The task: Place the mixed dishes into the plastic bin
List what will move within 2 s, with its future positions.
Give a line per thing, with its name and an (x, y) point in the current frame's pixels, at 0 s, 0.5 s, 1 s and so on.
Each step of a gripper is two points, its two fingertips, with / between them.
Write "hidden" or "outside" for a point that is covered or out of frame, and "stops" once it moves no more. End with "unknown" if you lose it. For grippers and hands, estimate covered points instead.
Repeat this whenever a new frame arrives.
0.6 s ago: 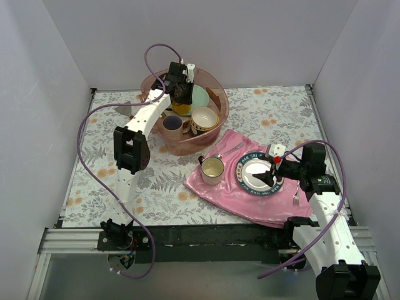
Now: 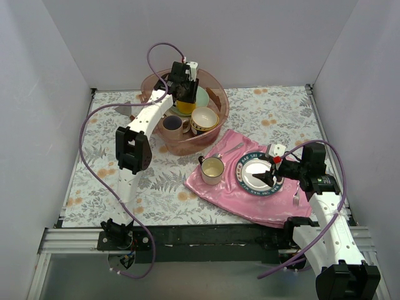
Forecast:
robot's left gripper: (189, 99)/(195, 100) (182, 95)/(200, 97) (157, 84)/(180, 83) (120, 136)/(142, 131) (114, 143)/(136, 137)
robot's right gripper: (252, 174)/(258, 158) (252, 174)/(258, 158) (258, 166)/(270, 149) (272, 128)/(293, 116) (291, 115)/(318, 108)

